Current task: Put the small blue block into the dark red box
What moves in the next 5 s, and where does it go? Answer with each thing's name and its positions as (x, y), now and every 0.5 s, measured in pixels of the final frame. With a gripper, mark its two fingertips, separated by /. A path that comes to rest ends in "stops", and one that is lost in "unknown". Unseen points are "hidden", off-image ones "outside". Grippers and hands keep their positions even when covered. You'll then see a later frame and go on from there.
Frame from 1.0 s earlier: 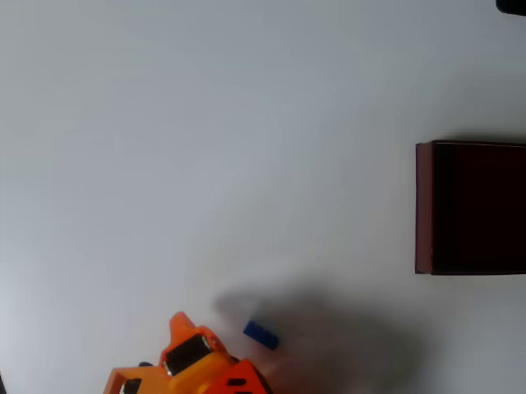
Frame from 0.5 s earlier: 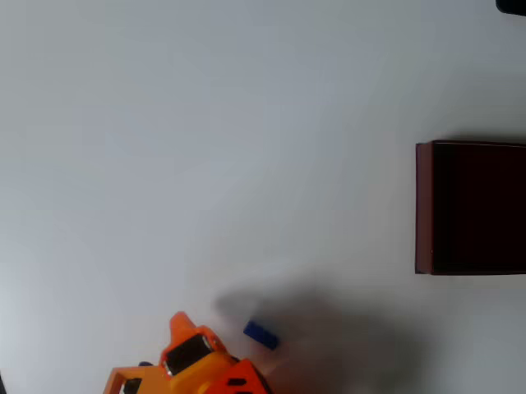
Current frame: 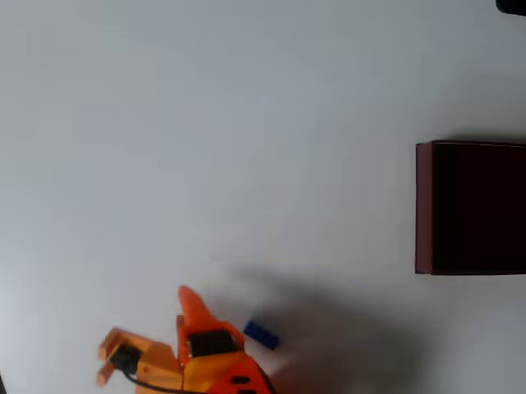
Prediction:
small blue block: (261, 335) (261, 335) (261, 335) hidden hidden hidden hidden hidden hidden hidden (486, 208)
orange robot gripper: (183, 287)/(180, 317) (252, 309)/(238, 344) (270, 315)/(250, 347) (276, 306)/(255, 343) (275, 323)/(257, 344) (270, 326)/(260, 341) (324, 294)/(317, 306) (441, 241)/(435, 252) (486, 207)/(470, 225) (487, 199)/(457, 228) (320, 230)/(300, 260)

